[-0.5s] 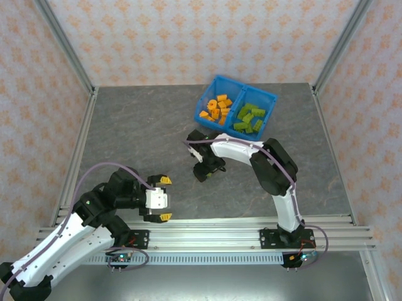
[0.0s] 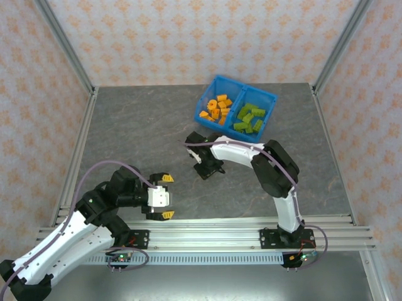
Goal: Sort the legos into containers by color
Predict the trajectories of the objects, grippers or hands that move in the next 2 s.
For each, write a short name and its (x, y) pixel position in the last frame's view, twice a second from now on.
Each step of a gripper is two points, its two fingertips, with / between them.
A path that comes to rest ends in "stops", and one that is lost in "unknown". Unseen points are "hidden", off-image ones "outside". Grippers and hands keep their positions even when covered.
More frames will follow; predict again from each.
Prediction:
green lego brick: hidden (222, 128) (242, 112) (252, 120) (255, 120)
robot's left gripper: (174, 183)/(174, 210) (173, 174)/(177, 202) (168, 165)/(178, 191) (167, 165)/(177, 190) (138, 149)/(163, 157)
robot's right gripper: (206, 176)/(210, 172) (211, 153)/(216, 151) (251, 114)/(256, 116) (248, 110)/(257, 114) (274, 131)/(293, 140)

